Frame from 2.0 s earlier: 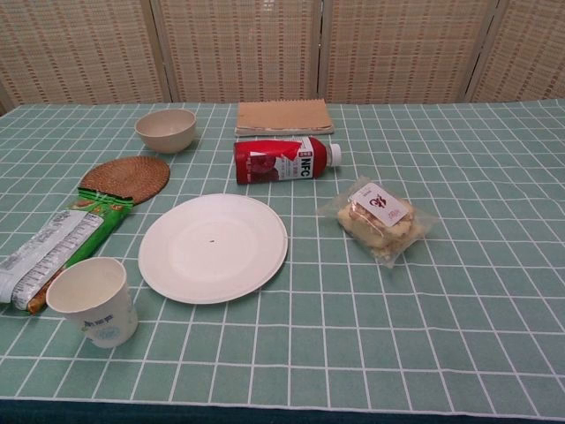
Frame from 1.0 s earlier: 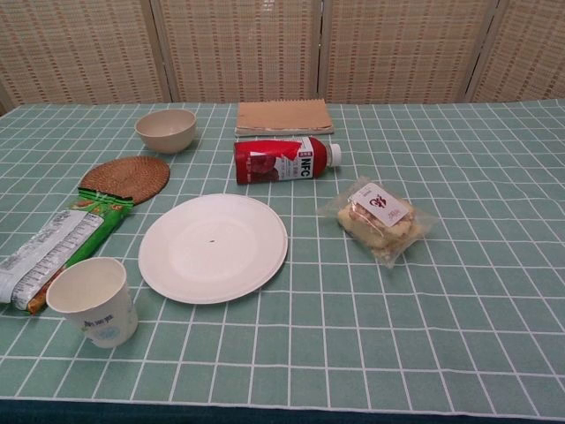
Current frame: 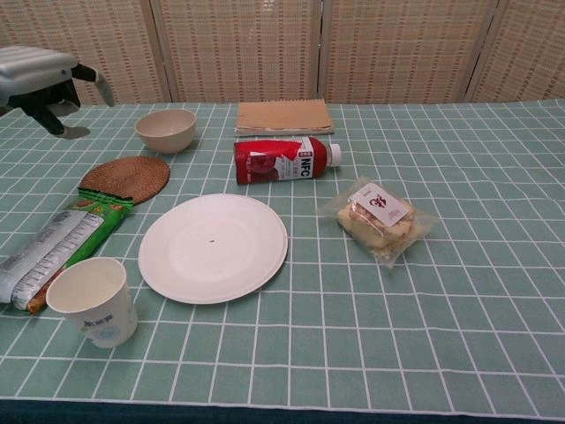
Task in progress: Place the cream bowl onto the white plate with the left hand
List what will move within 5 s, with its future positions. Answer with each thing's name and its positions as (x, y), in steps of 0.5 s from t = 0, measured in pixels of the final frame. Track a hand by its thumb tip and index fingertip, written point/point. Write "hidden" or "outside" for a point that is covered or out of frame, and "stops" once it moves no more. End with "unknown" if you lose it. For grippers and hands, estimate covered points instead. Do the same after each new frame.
cream bowl: (166, 131) (166, 131) (166, 131) (166, 131) (165, 133) (168, 136) (175, 137) (180, 131) (193, 110) (232, 149) (225, 213)
left robot hand: (89, 132)/(112, 105) (138, 137)/(153, 117) (150, 143)/(160, 126) (157, 151)/(164, 135) (159, 154)/(166, 140) (158, 155)/(162, 142) (159, 152)/(160, 144) (162, 141)/(163, 133) (170, 119)/(172, 114) (195, 159)/(198, 155) (182, 217)/(185, 215)

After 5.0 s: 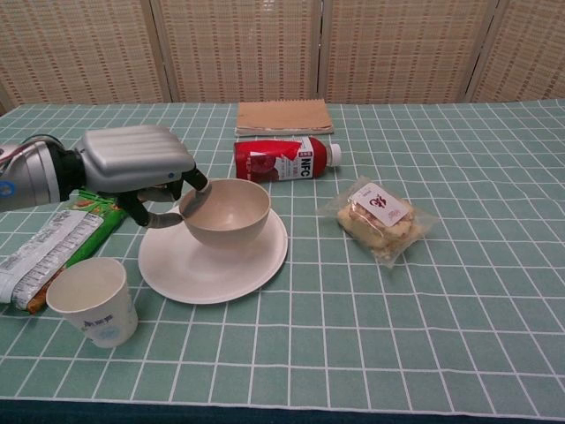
cream bowl: (225, 213) (215, 223) (211, 225) stops
white paper cup: (94, 301) (94, 301) (94, 301) (94, 301) (94, 301) (94, 301) (94, 301) (95, 291) (111, 195) (160, 170) (198, 191)
left robot hand: (182, 217)/(185, 215) (166, 218)/(191, 207) (127, 202)/(190, 160) (70, 241)/(173, 164) (42, 308)/(170, 233) (46, 326)/(164, 258) (70, 329)/(164, 273) (72, 314)/(132, 280) (93, 216)/(141, 181) (145, 188)/(191, 157) (183, 206)/(227, 177)

